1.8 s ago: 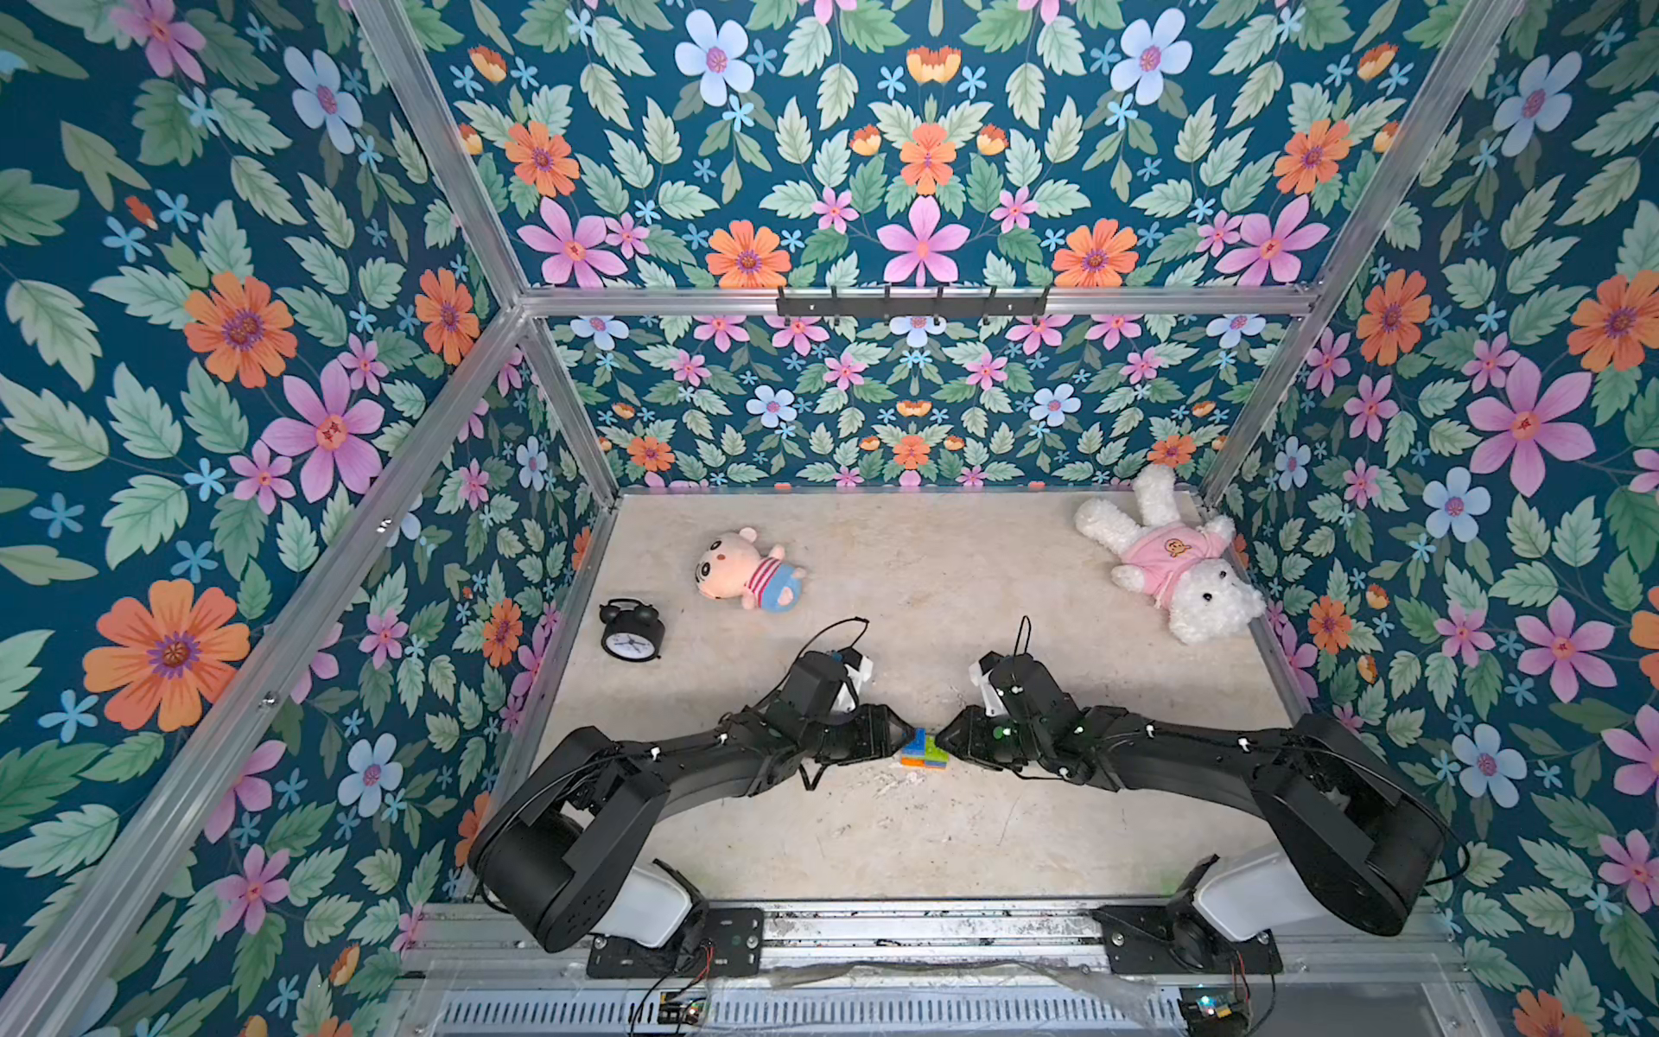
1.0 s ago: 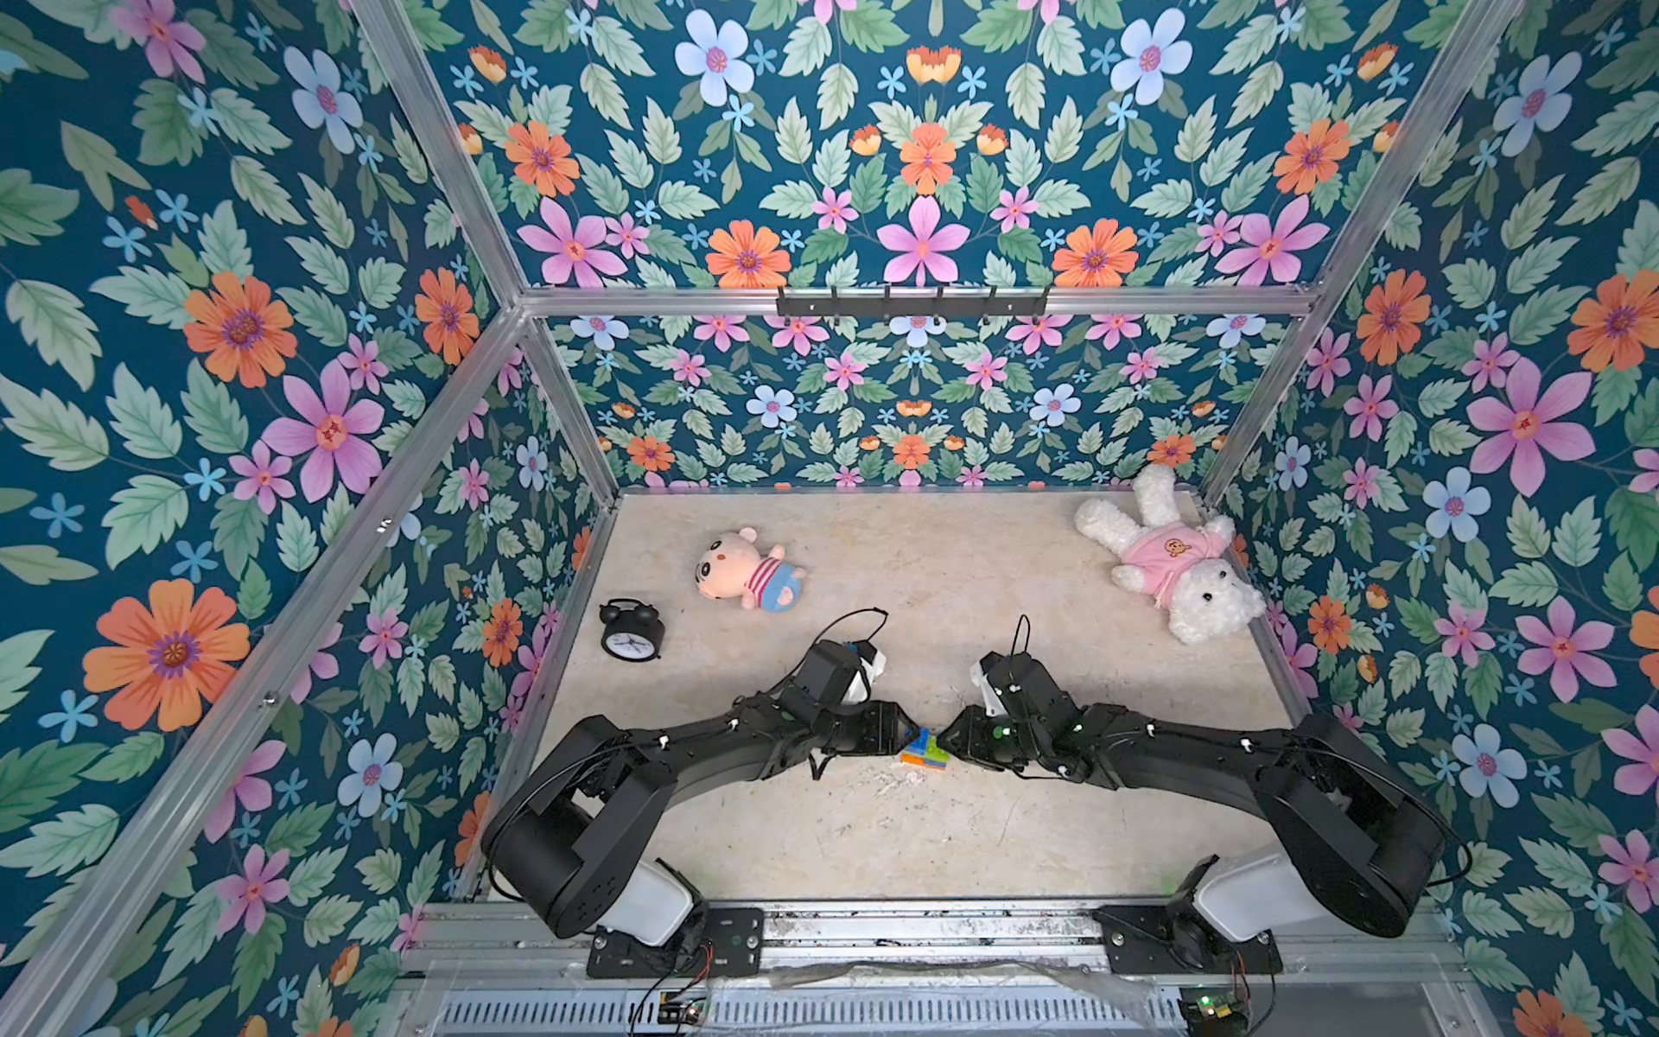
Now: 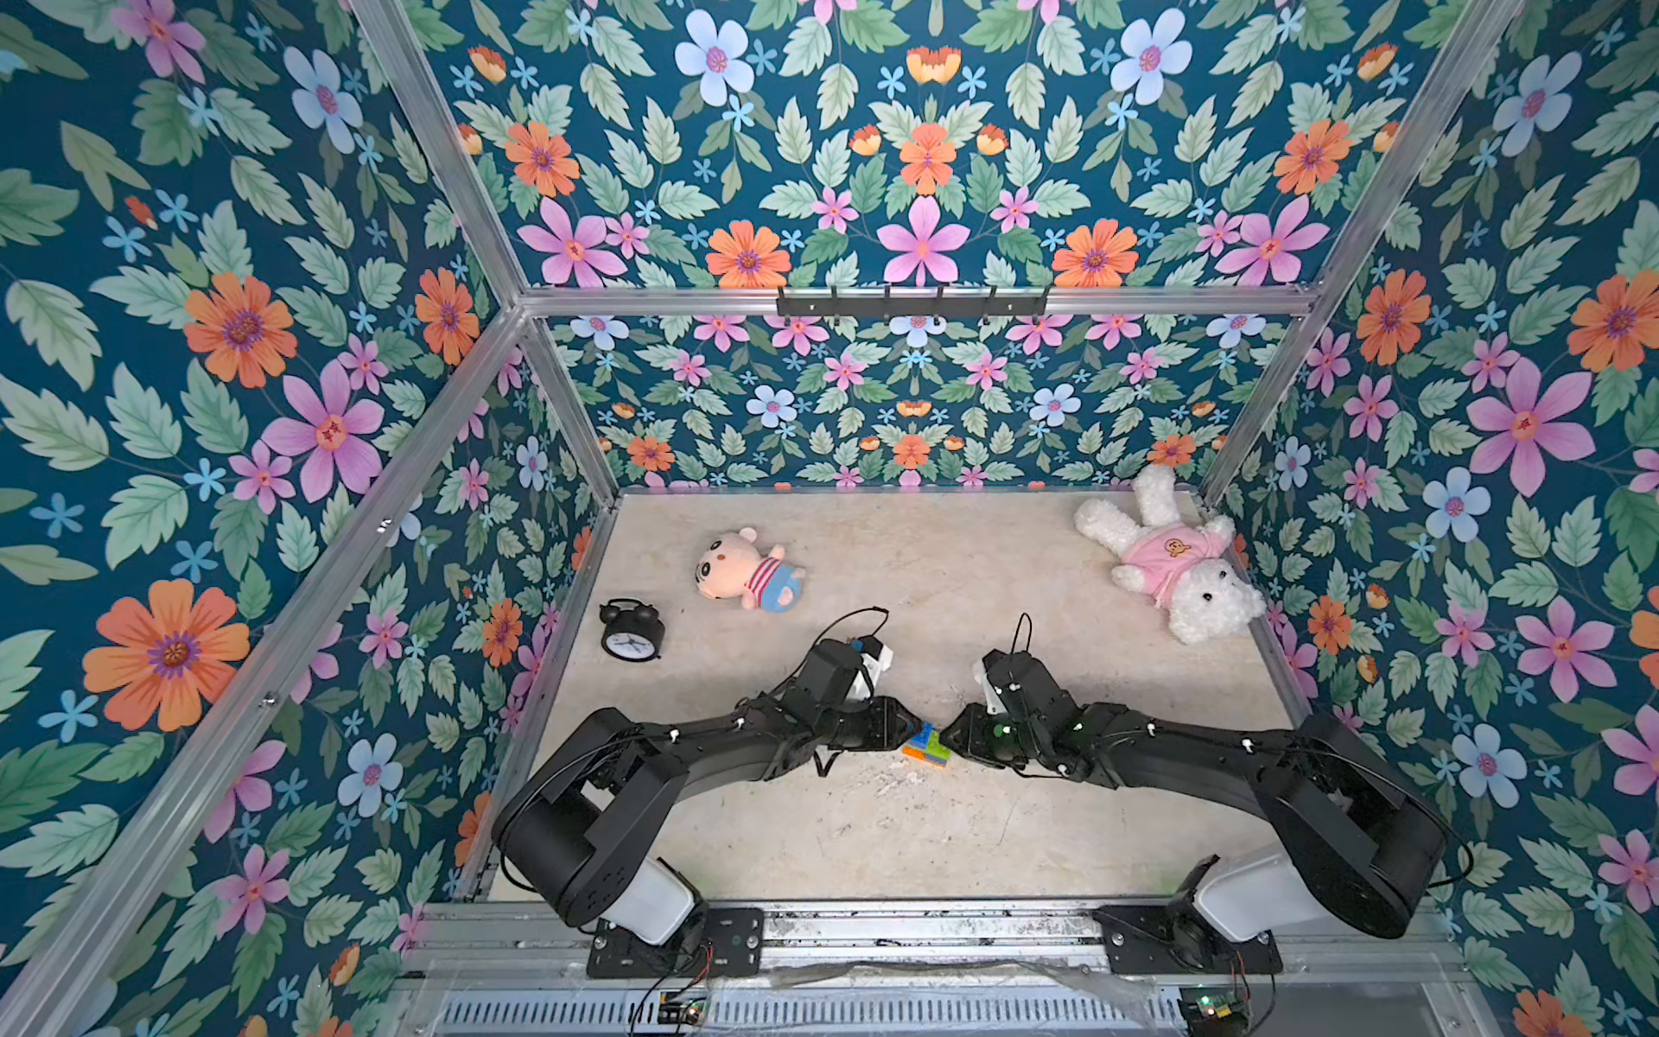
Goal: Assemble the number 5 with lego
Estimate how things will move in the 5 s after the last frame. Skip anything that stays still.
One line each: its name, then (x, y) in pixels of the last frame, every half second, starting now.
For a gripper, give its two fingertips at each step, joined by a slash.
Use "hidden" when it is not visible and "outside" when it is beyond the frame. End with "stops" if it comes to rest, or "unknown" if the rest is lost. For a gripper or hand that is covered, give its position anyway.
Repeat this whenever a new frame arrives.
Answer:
orange lego brick: hidden hidden hidden hidden hidden (1011, 690) (1016, 693) (1016, 712) stops
left gripper: (915, 736)/(923, 723) (912, 739)/(918, 726) (915, 737)/(922, 724) (906, 727)/(915, 710) (893, 720)/(904, 698) (878, 718)/(888, 692) (868, 724)/(878, 695) (862, 730)/(871, 701) stops
right gripper: (943, 747)/(936, 736) (939, 747)/(933, 735) (943, 747)/(935, 734) (979, 714)/(973, 697) (1009, 692)/(997, 674) (1024, 693)/(995, 680) (1030, 701)/(996, 686) (1033, 715)/(997, 707) (1032, 724)/(997, 724) stops

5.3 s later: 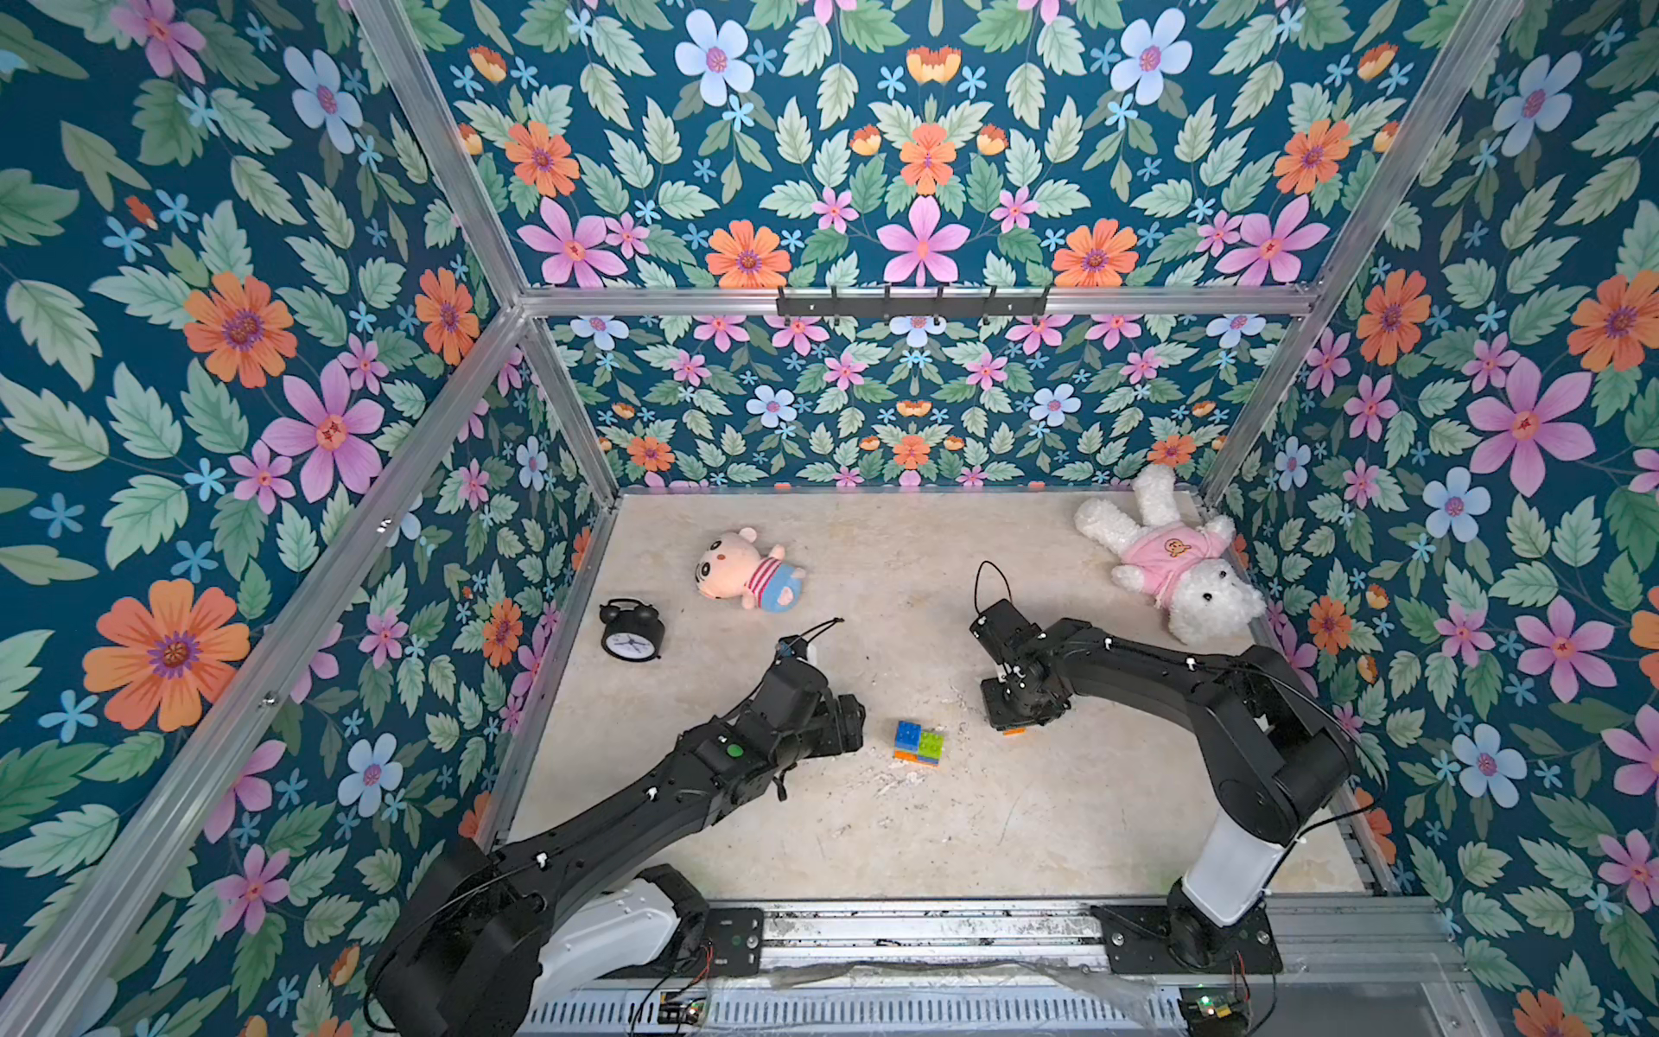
orange lego brick: (1013, 723) (988, 671) (935, 717) (919, 723) (911, 723) (908, 728) (907, 728) (907, 731) hidden hidden hidden
left gripper: (858, 739)/(866, 708) (858, 739)/(868, 710) (874, 732)/(891, 708) (876, 731)/(897, 710) (872, 733)/(892, 710) (873, 738)/(896, 715) (876, 743)/(899, 720) (881, 744)/(904, 723) stops
right gripper: (1029, 723)/(995, 726) (995, 697)/(982, 671) (945, 734)/(927, 713) (932, 739)/(913, 716) (924, 737)/(906, 716) stops

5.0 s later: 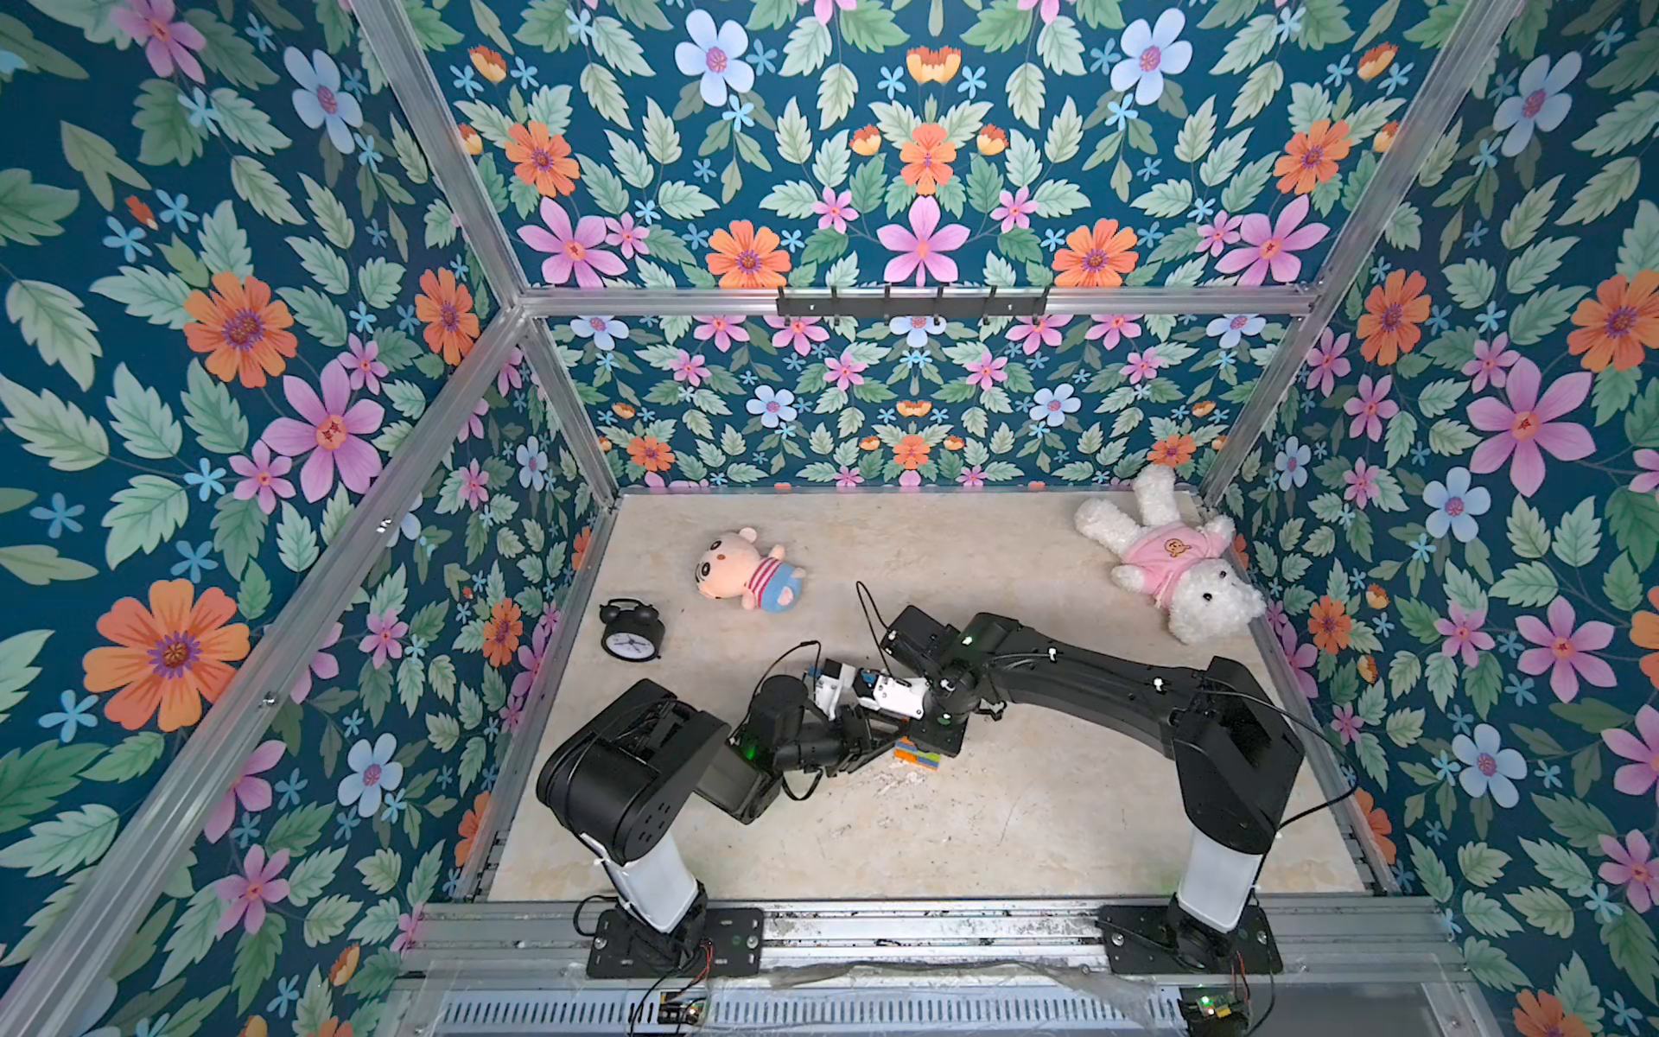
right gripper: (920, 747)/(905, 726) (920, 747)/(905, 726) (941, 739)/(920, 718) (941, 741)/(918, 720) (939, 749)/(918, 730) (941, 749)/(918, 734) (977, 752)/(947, 717) (1001, 791)/(980, 754) (962, 769)/(980, 740) (945, 767)/(965, 736) (931, 767)/(950, 739)

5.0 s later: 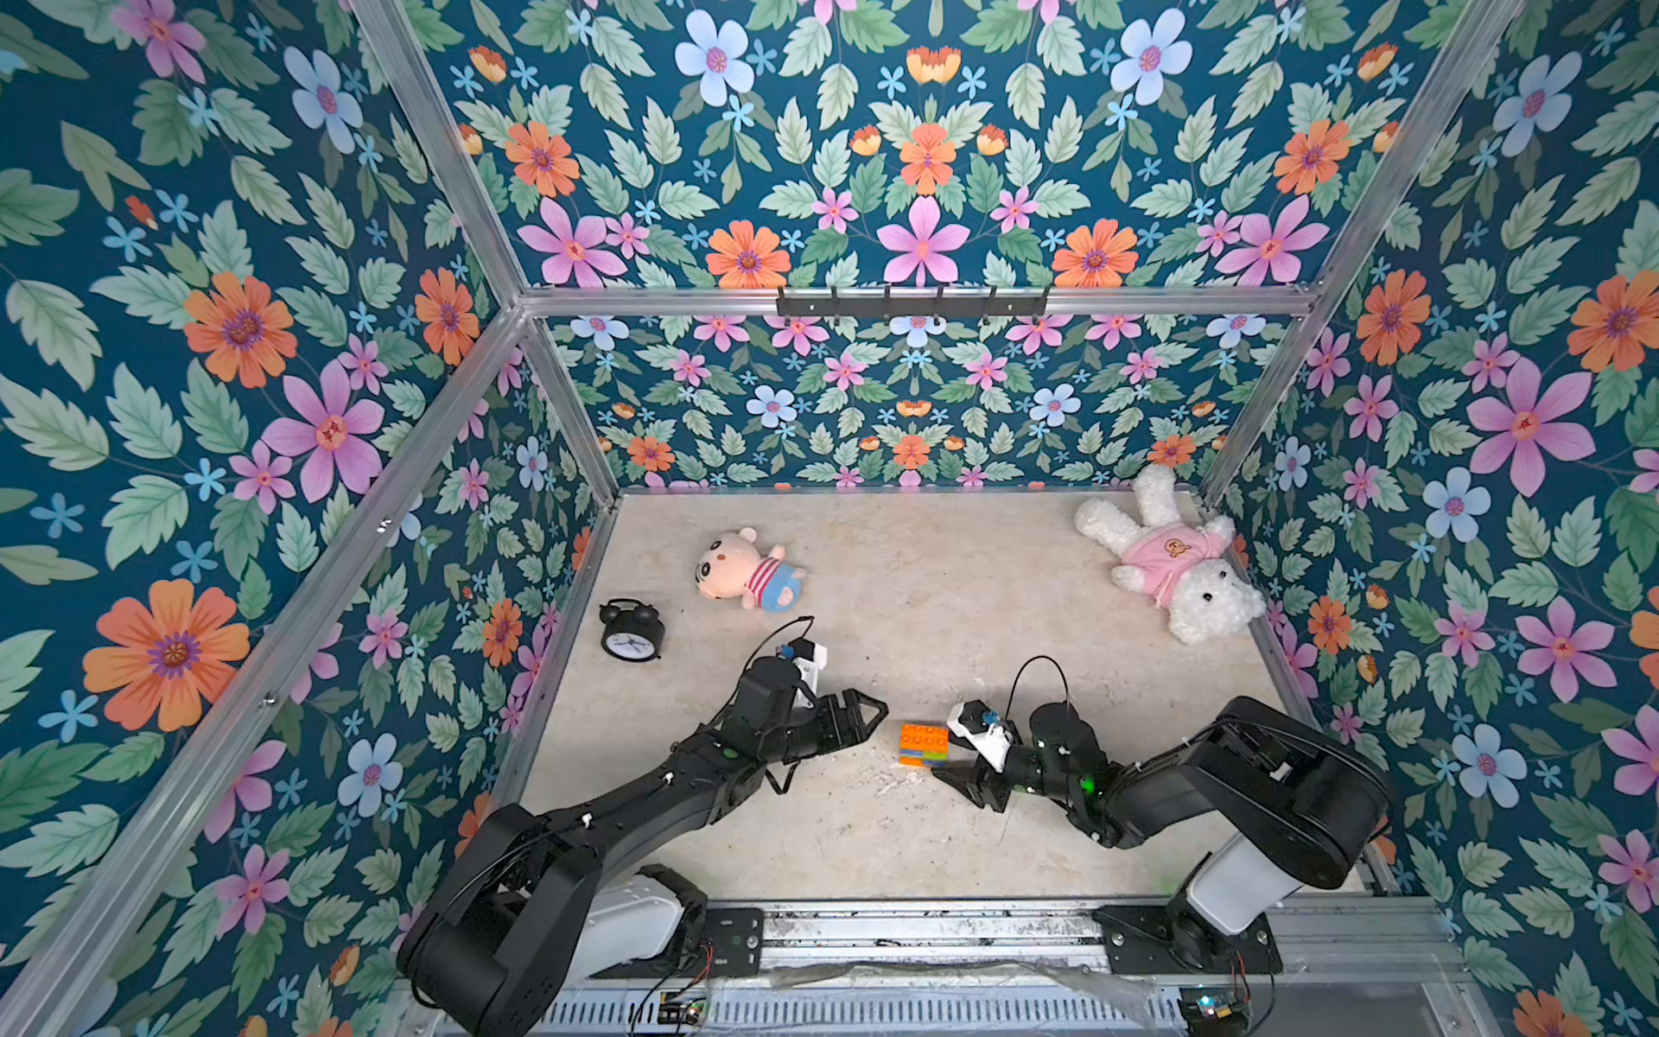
left gripper: (868, 734)/(889, 708) (864, 734)/(885, 706) (859, 734)/(879, 703) (854, 735)/(873, 703) (849, 736)/(866, 703) (847, 736)/(865, 702) (839, 729)/(853, 691) (777, 699)/(759, 647) (619, 733)/(603, 683) (716, 682)/(695, 630) (731, 682)/(718, 627)
right gripper: (931, 767)/(949, 739) (916, 761)/(940, 732) (901, 753)/(929, 724) (904, 747)/(932, 720) (910, 741)/(937, 717) (912, 733)/(943, 718) (955, 722)/(972, 704) (1055, 667)/(1052, 615) (1110, 674)/(1128, 626) (1115, 682)/(1130, 630) (1122, 669)/(1143, 617)

